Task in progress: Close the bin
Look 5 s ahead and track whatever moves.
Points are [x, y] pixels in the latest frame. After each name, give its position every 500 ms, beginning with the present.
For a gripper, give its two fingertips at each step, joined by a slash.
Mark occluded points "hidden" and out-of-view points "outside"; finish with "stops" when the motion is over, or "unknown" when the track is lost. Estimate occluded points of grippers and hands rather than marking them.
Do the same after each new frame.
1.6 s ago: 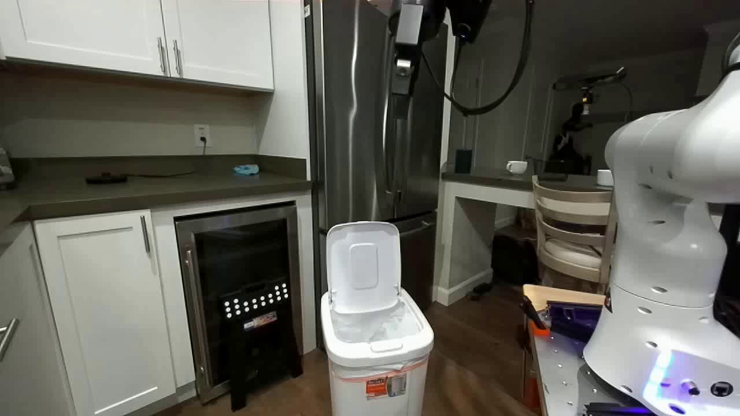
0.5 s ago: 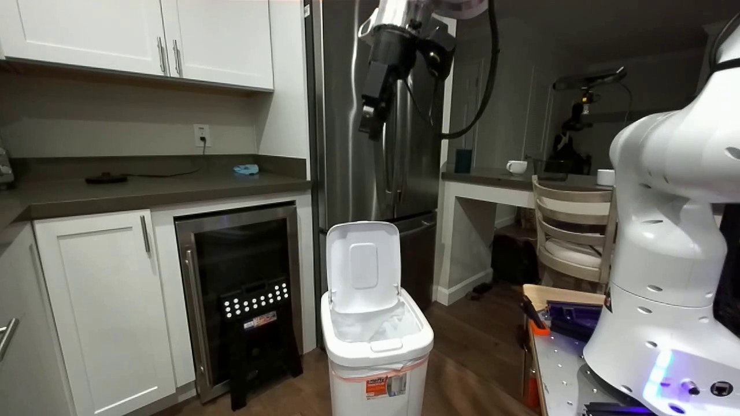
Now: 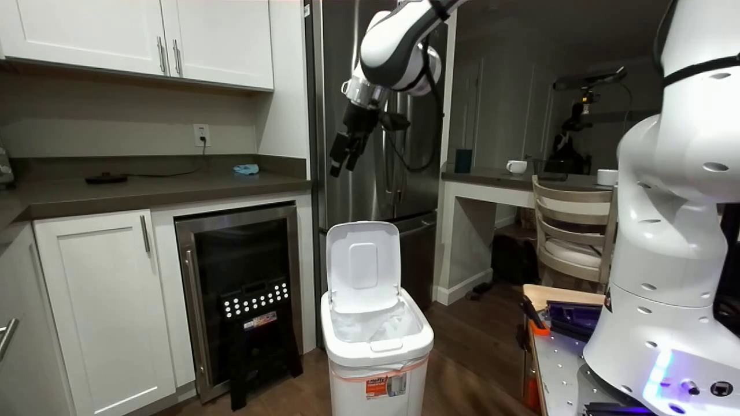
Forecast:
gripper: [349, 171]/[335, 176] [344, 181]/[327, 191] [346, 185]/[332, 193] [350, 188]/[347, 190] [365, 192]/[365, 193] [368, 201]/[368, 202] [374, 216]/[374, 216] [373, 228]/[373, 228] [375, 223]/[375, 223] [386, 219]/[386, 219] [373, 215]/[373, 215]

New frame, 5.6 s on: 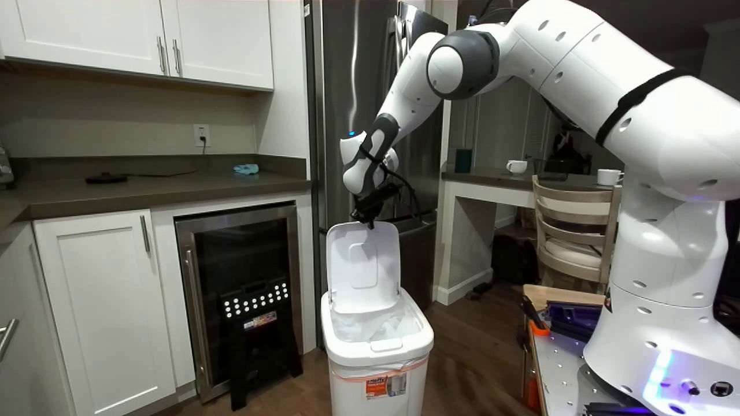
white bin lid: [364, 266] [363, 265] [363, 266] [363, 266] [364, 266] [365, 268] [367, 272] [370, 279] [373, 291] [375, 304] [376, 313]
gripper: [372, 227]/[372, 227] [360, 208]/[360, 209] [357, 198]/[357, 198] [373, 218]/[372, 218] [381, 227]/[381, 227] [385, 233]/[384, 233] [388, 247]/[387, 247] [392, 257]/[391, 257] [401, 278]/[401, 278] [402, 301]/[402, 301] [403, 320]/[403, 320]

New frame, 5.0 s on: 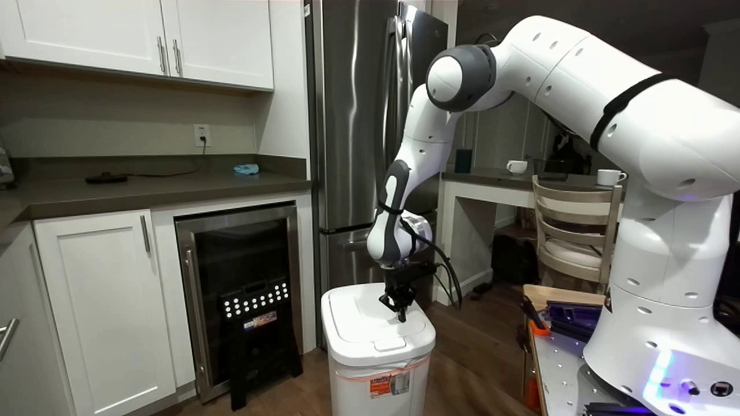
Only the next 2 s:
gripper: [403, 320]/[403, 320] [401, 315]/[401, 316] [384, 283]/[384, 283] [386, 247]/[386, 248] [387, 230]/[381, 233]

